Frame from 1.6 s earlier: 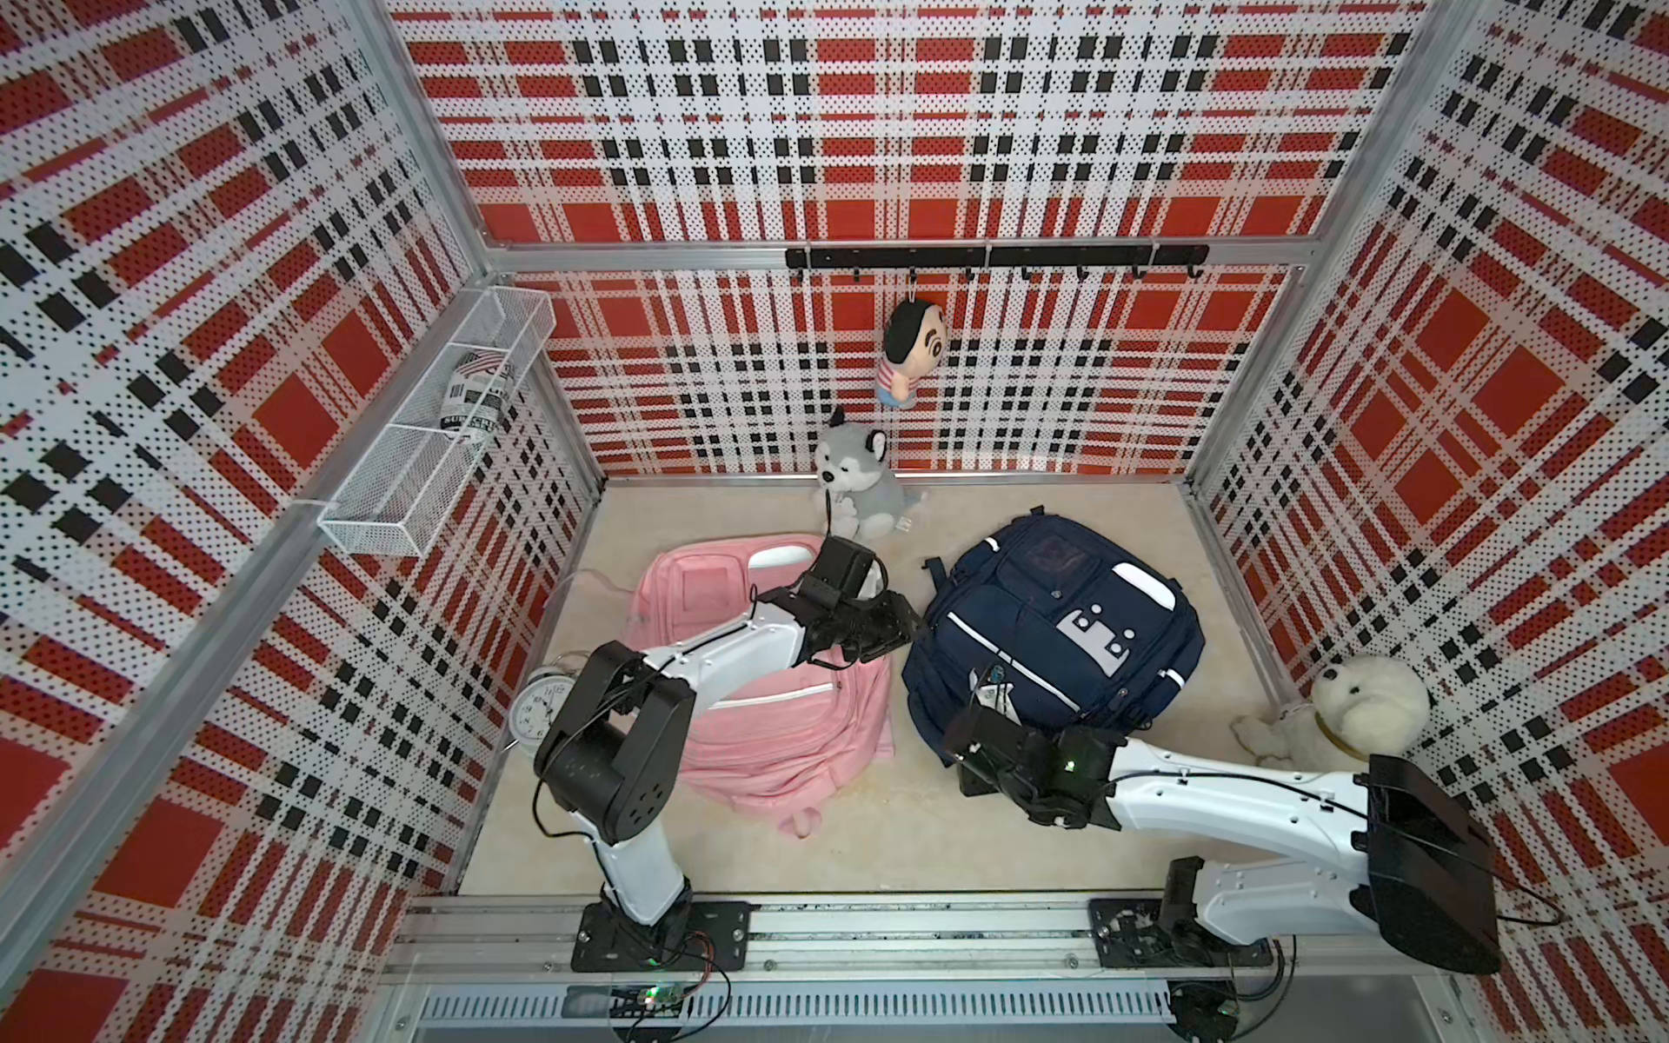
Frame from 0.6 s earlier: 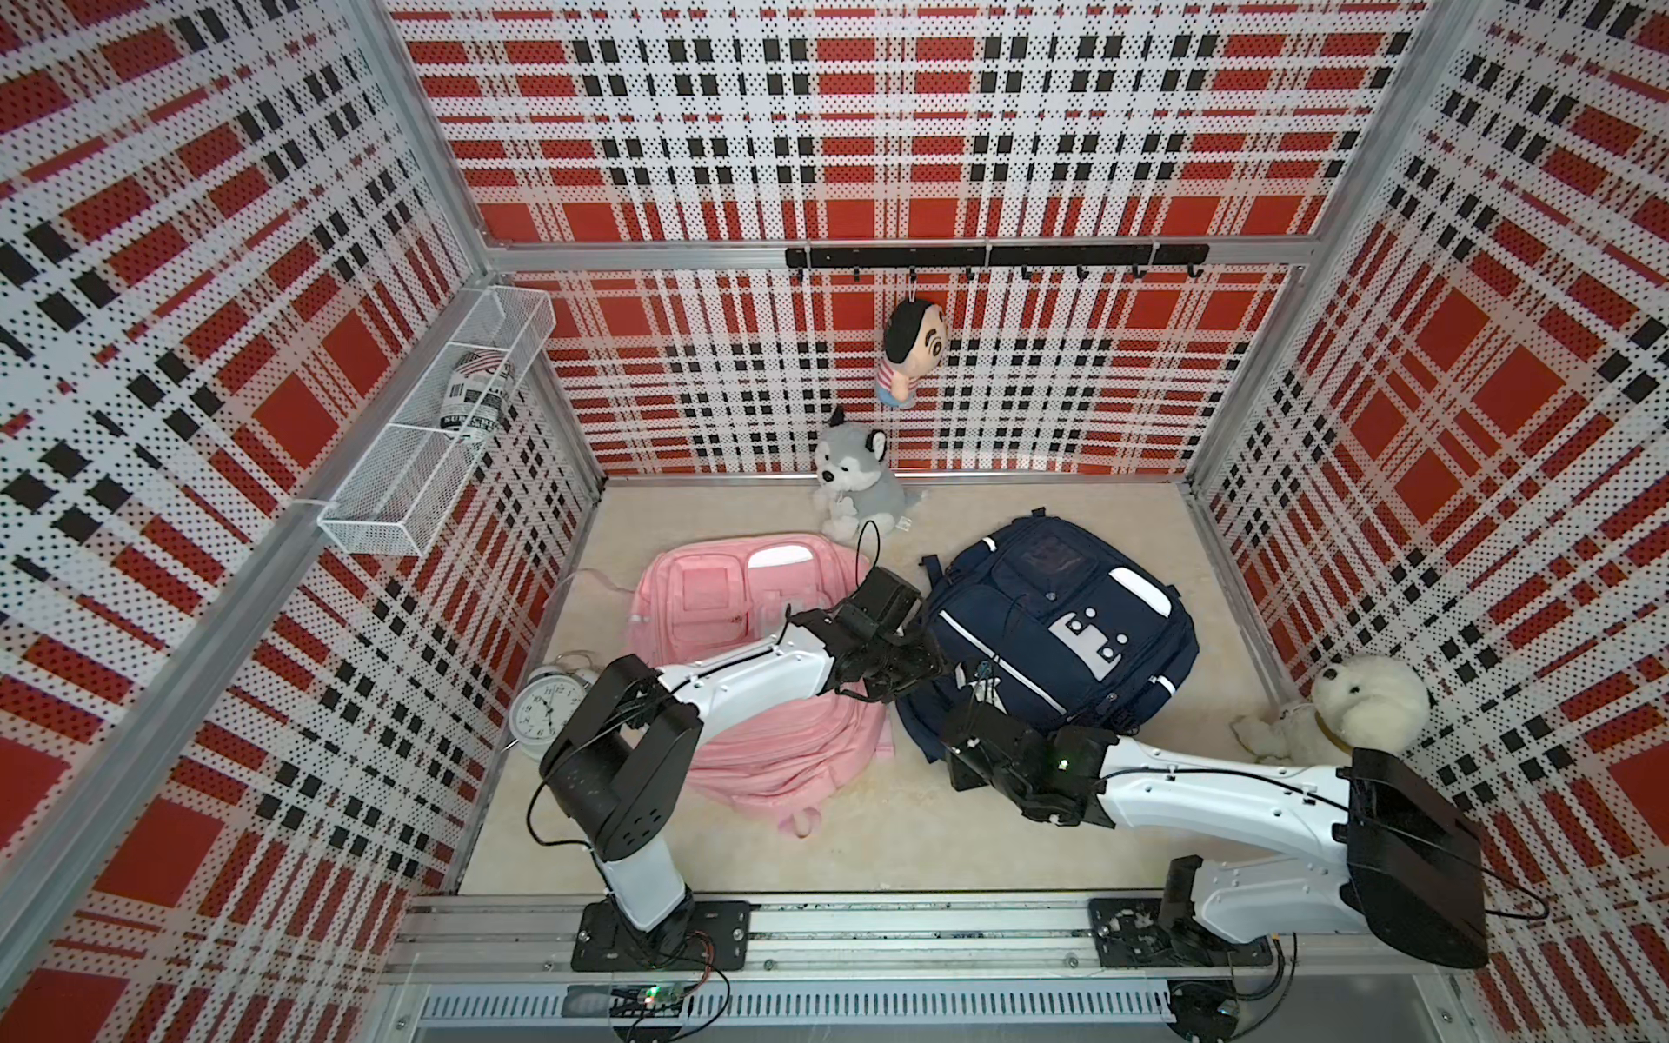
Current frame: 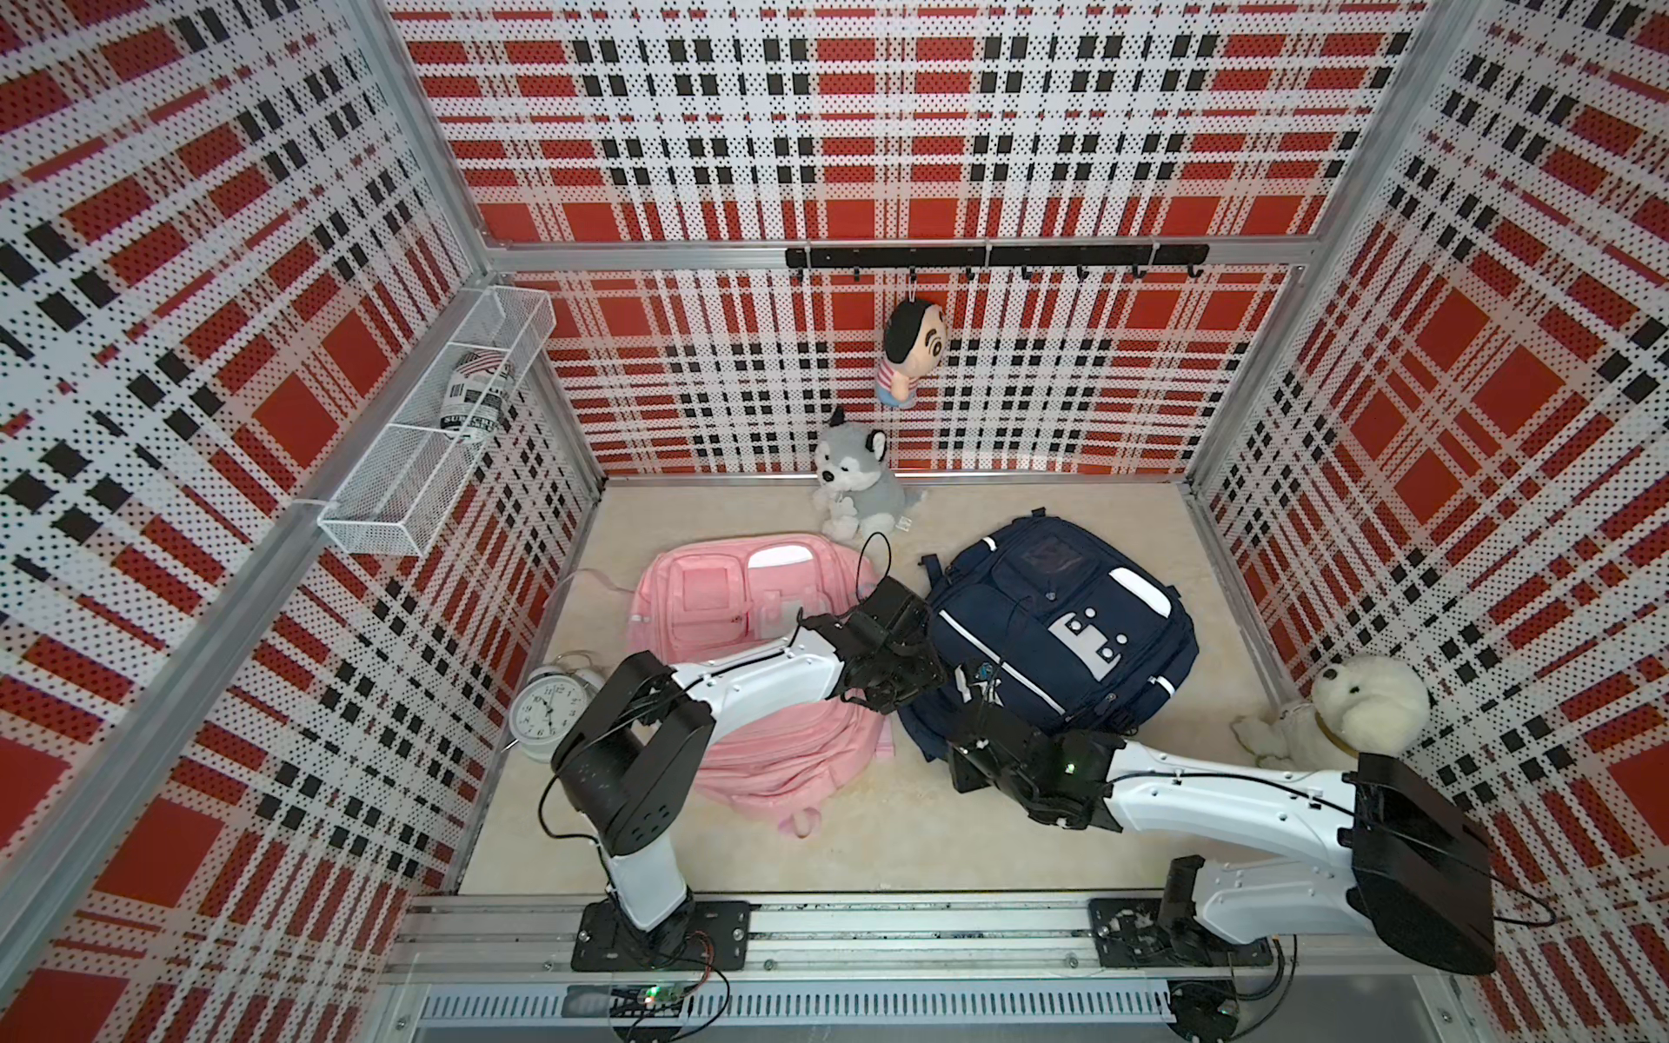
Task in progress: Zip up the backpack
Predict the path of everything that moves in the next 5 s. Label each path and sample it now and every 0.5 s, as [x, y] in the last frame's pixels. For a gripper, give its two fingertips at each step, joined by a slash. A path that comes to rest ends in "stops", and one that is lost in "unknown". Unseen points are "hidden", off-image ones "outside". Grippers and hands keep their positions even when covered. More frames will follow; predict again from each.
navy blue backpack: [1051, 634] [1048, 631] [1044, 629] [1025, 625] [996, 615] [985, 601] [971, 587] [966, 583] [1006, 600] [1065, 626] [1089, 634]
robot's left gripper: [915, 696]/[947, 679] [922, 699]/[927, 696] [914, 679]/[917, 678] [882, 640]/[885, 640] [864, 628]/[866, 628] [861, 627]/[863, 626] [847, 617]/[849, 616] [866, 610]/[868, 609] [925, 635]/[927, 634] [1021, 712]/[1026, 708] [1066, 741]/[1074, 733]
robot's right gripper: [957, 736]/[960, 735] [957, 738]/[961, 737] [978, 747]/[981, 746] [1040, 753]/[1044, 754] [1067, 721]/[1071, 722] [1081, 675]/[1085, 676] [1066, 650]/[1070, 650] [1073, 630]/[1076, 630] [1096, 625]/[1143, 632] [1075, 640]/[1126, 655] [1075, 619]/[1124, 631]

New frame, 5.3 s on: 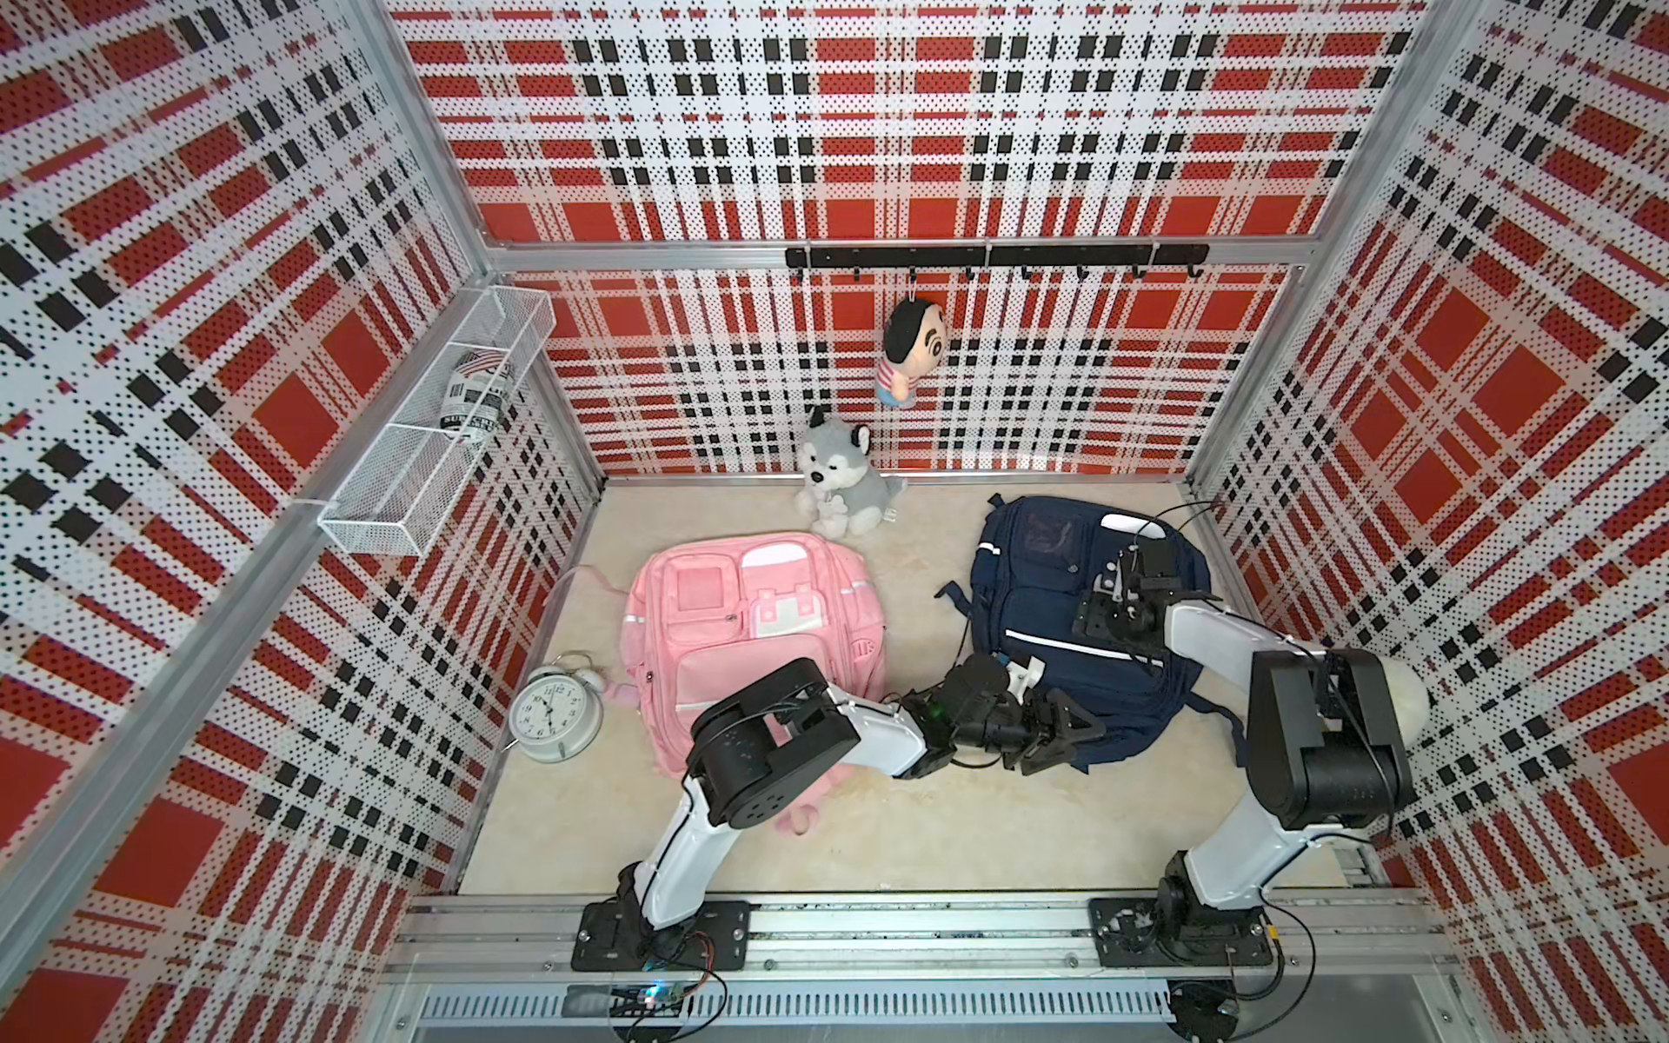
pink backpack: [759, 673] [759, 673] [759, 673] [768, 671] [791, 665] [814, 660] [823, 660] [829, 660] stops
robot's left gripper: [1076, 752]/[1103, 728] [935, 644]/[992, 631] [699, 625]/[756, 592] [640, 649]/[699, 610] [613, 662]/[670, 619] [643, 651]/[682, 620] [671, 665]/[715, 625] [697, 670]/[741, 633] [724, 656]/[734, 648] [735, 655]/[739, 651] [742, 655]/[746, 651]
robot's right gripper: [1081, 616]/[1129, 630] [962, 601]/[1006, 607] [862, 676]/[900, 680] [845, 663]/[879, 663] [875, 654]/[908, 648] [910, 637]/[945, 626] [932, 639]/[968, 629] [932, 637]/[968, 631] [814, 694]/[836, 690] [748, 748]/[771, 748] [737, 744]/[764, 749]

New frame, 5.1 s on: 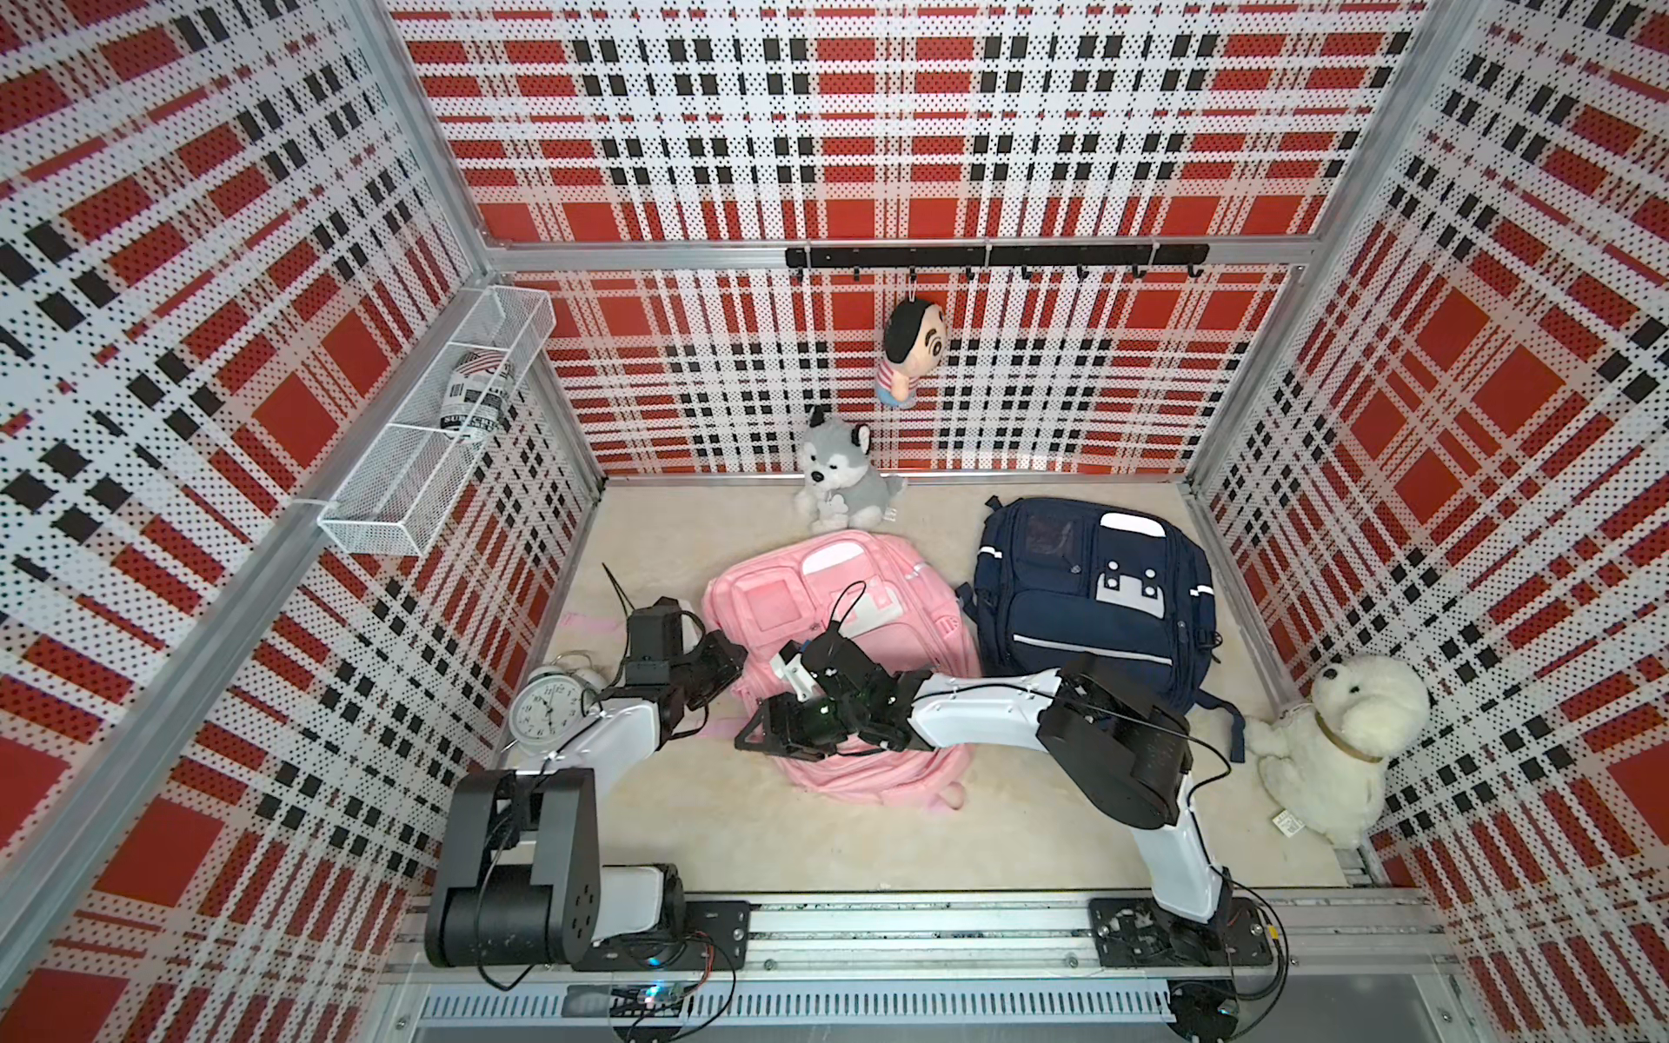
pink backpack: [842, 665] [842, 666] [842, 668] [842, 668] [842, 668] [844, 667] [848, 665] [845, 654] [837, 644] [822, 634] [823, 634]
robot's left gripper: [743, 656]/[747, 653] [745, 659]/[749, 656] [746, 659]/[750, 656] [747, 661]/[751, 658] [744, 665]/[748, 662] [743, 664]/[746, 660] [745, 661]/[749, 657] [745, 660]/[748, 657] [741, 657]/[745, 653] [721, 651]/[725, 647] [700, 630]/[726, 608]
robot's right gripper: [735, 746]/[760, 751] [730, 736]/[756, 741] [742, 731]/[759, 735] [758, 727]/[761, 728] [763, 734]/[766, 735] [775, 748]/[777, 747] [793, 754]/[795, 753] [817, 758]/[819, 757] [840, 758]/[842, 756] [889, 750]/[892, 747] [891, 744]/[894, 742]

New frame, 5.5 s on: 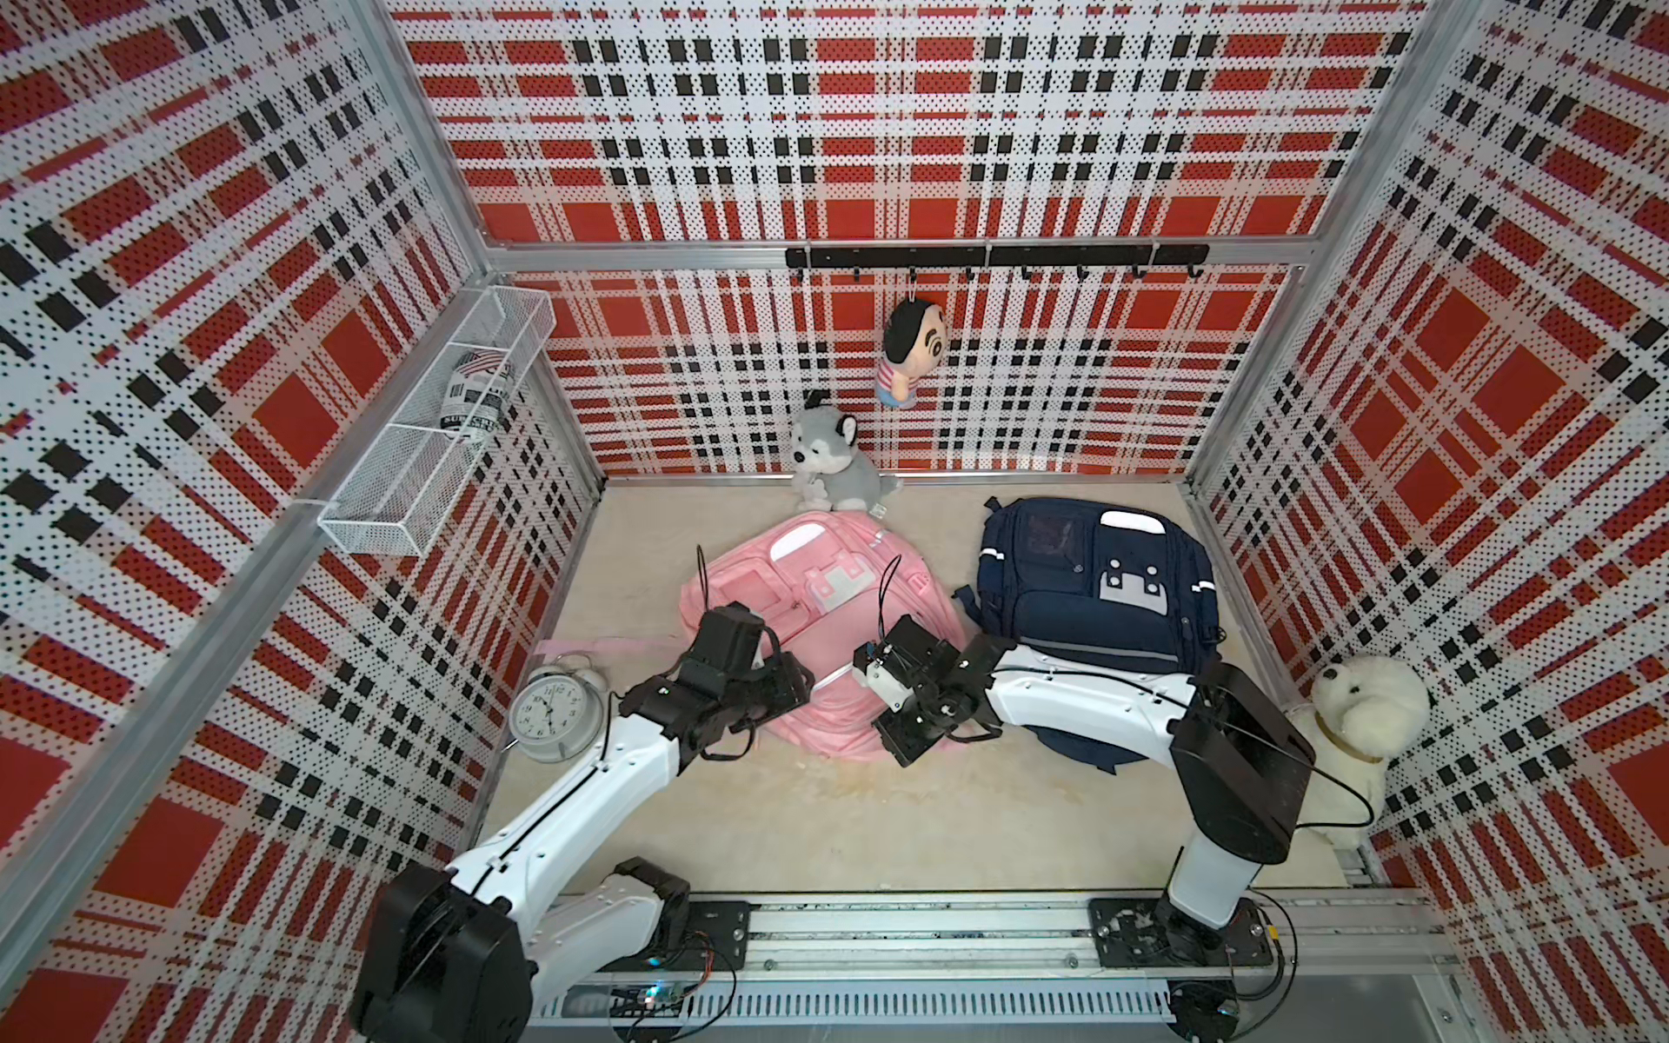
robot's left gripper: [782, 692]/[810, 677] [799, 731]/[823, 711] [814, 742]/[838, 719] [808, 733]/[820, 720] [798, 723]/[801, 719] [757, 721]/[760, 718] [751, 720]/[754, 717] [717, 720]/[733, 704] [790, 735]/[818, 714] [823, 750]/[852, 722] [829, 754]/[856, 720]
robot's right gripper: [886, 745]/[888, 743] [876, 740]/[879, 738] [874, 739]/[877, 737] [868, 744]/[870, 741] [868, 743]/[870, 741] [907, 714]/[909, 712] [933, 708]/[935, 706] [912, 730]/[914, 729] stops

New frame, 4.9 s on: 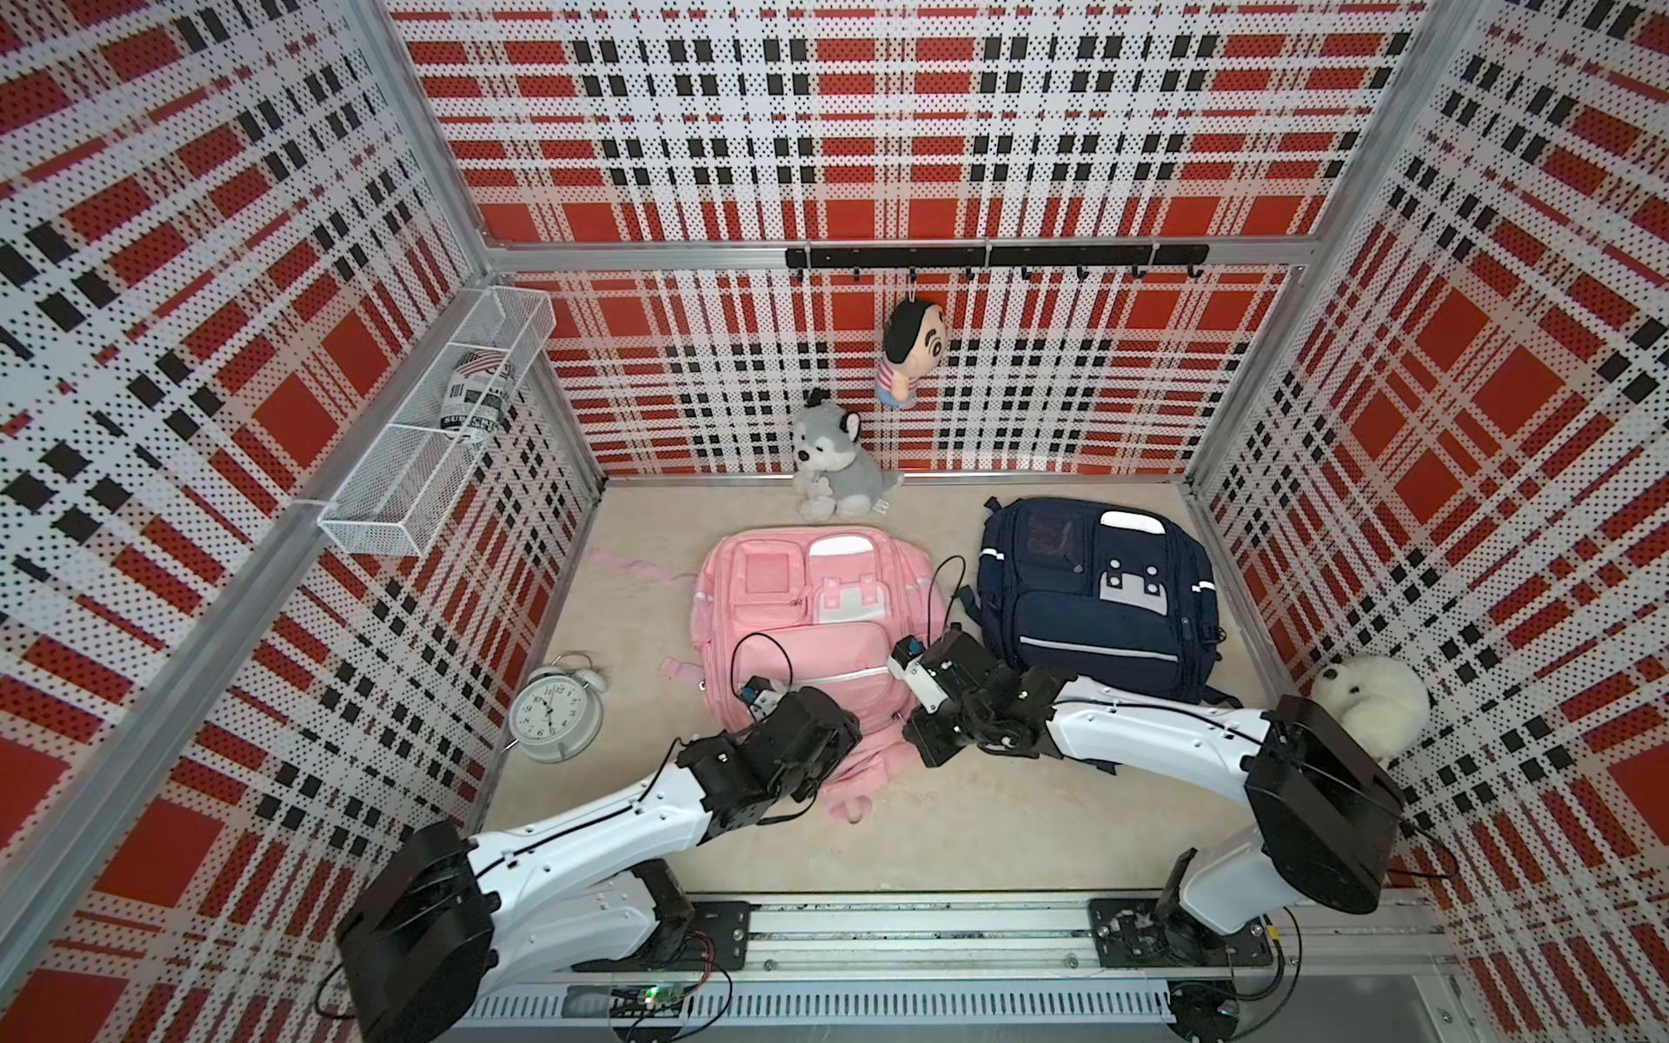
pink backpack: [819, 660] [827, 660] [831, 662] [832, 662] [836, 660] [852, 678] [851, 683] [850, 683] [846, 673] [849, 649] [855, 641]
robot's left gripper: [827, 752]/[855, 720] [834, 742]/[839, 736] [817, 740]/[819, 738] [816, 741]/[818, 739] [802, 759]/[827, 728] [756, 661]/[807, 616] [654, 637]/[695, 598] [711, 630]/[738, 607] [735, 616]/[736, 615] [735, 627]/[736, 626] [742, 661]/[743, 660]
robot's right gripper: [905, 735]/[907, 733] [905, 744]/[907, 742] [917, 739]/[919, 737] [942, 681]/[944, 680] [949, 647]/[951, 646] [961, 680]/[962, 678] [950, 679]/[955, 677] [911, 668]/[945, 670] [894, 643]/[927, 647] [890, 596]/[921, 598] [895, 584]/[935, 584]

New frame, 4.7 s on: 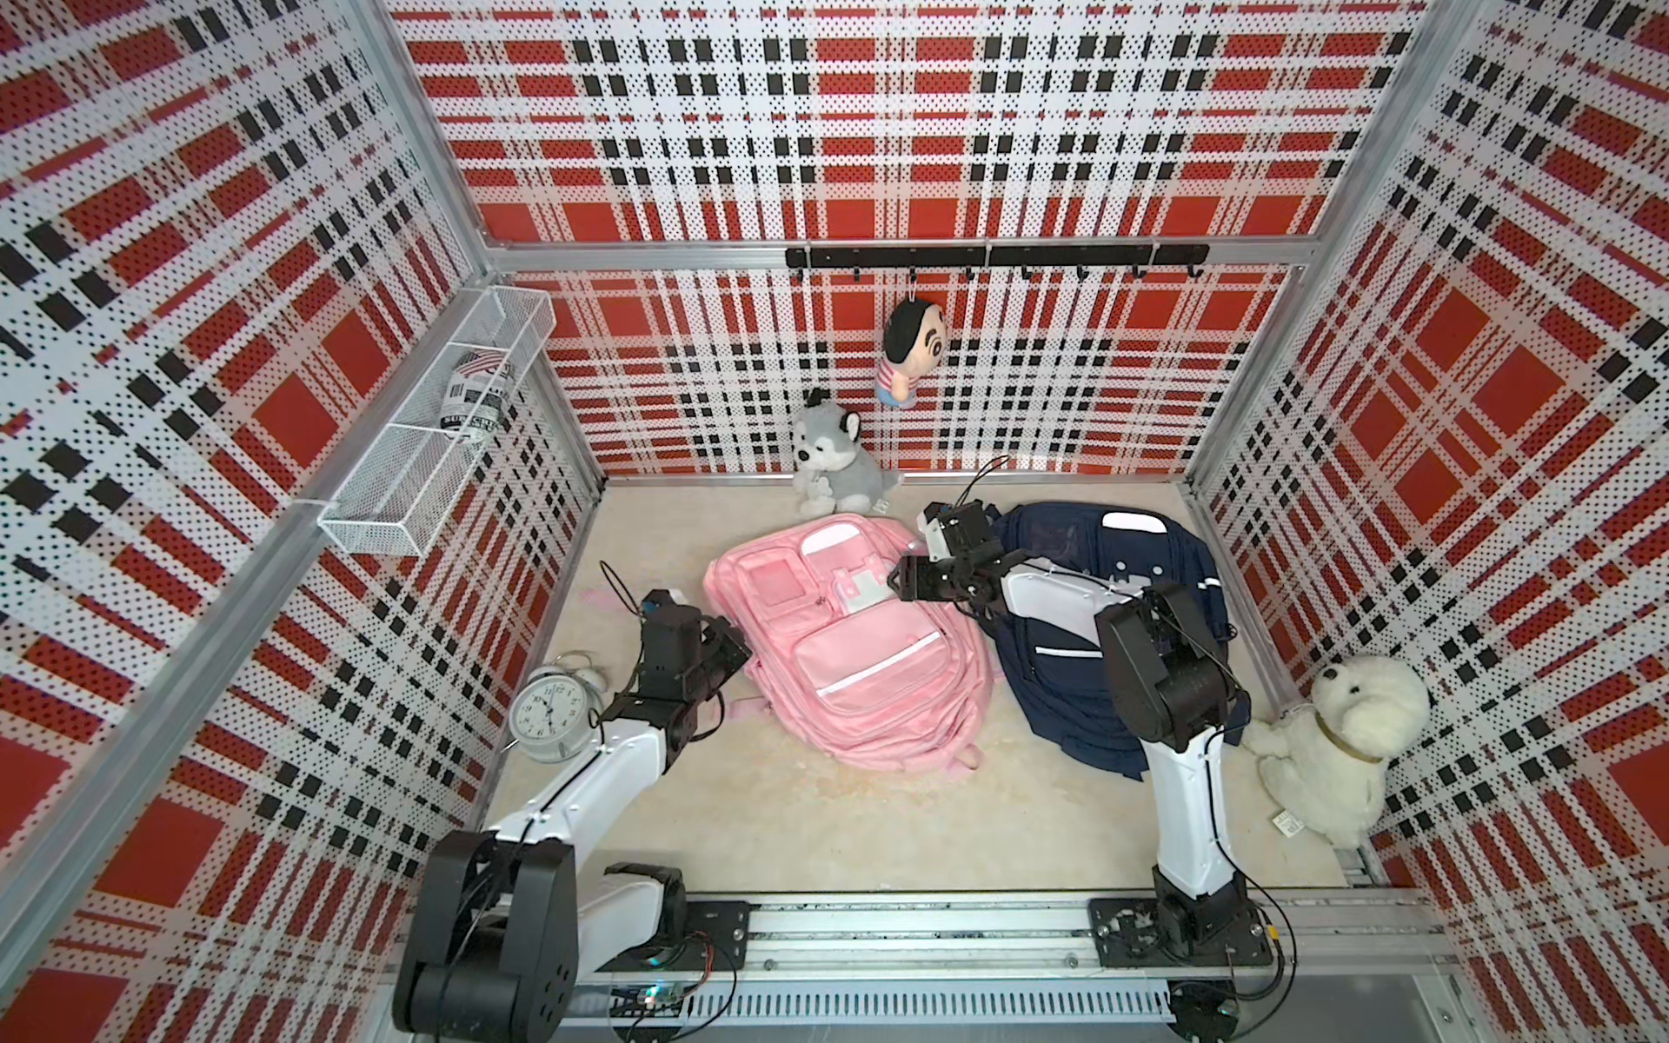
robot's left gripper: [740, 635]/[742, 634] [741, 660]/[742, 659] [746, 667]/[747, 666] [755, 668]/[756, 666] [761, 669]/[762, 668] [764, 669]/[765, 668] [757, 673]/[758, 672] [737, 677]/[738, 676] [739, 674]/[740, 673] [755, 668]/[756, 667] [756, 669]/[758, 668]
robot's right gripper: [887, 580]/[918, 581] [912, 587]/[956, 589] [834, 709]/[886, 703] [752, 748]/[805, 747] [738, 752]/[789, 756] [771, 736]/[806, 741] [805, 737]/[806, 737] [814, 769]/[815, 769] [799, 777]/[824, 769] [768, 764]/[807, 758] [775, 758]/[819, 751]

